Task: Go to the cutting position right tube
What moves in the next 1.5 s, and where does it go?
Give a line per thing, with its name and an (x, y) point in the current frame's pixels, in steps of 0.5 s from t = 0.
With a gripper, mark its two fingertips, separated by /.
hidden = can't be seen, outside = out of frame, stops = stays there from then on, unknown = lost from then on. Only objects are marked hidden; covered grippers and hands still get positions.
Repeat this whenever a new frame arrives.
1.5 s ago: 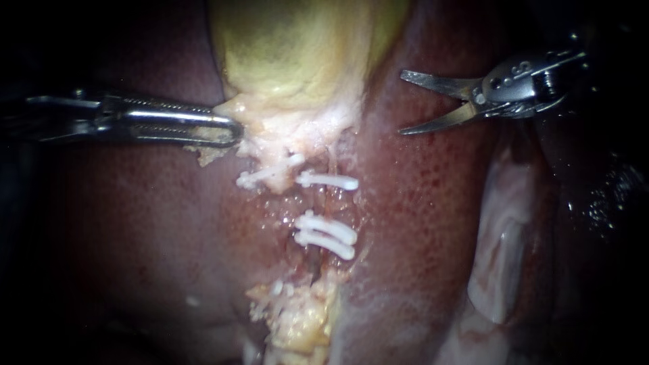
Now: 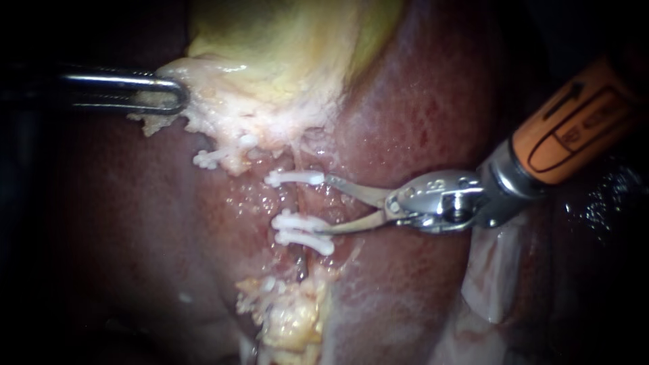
right gripper: (322, 176)/(314, 232) (303, 196)/(288, 243) (263, 194)/(270, 247) (237, 193)/(236, 245)

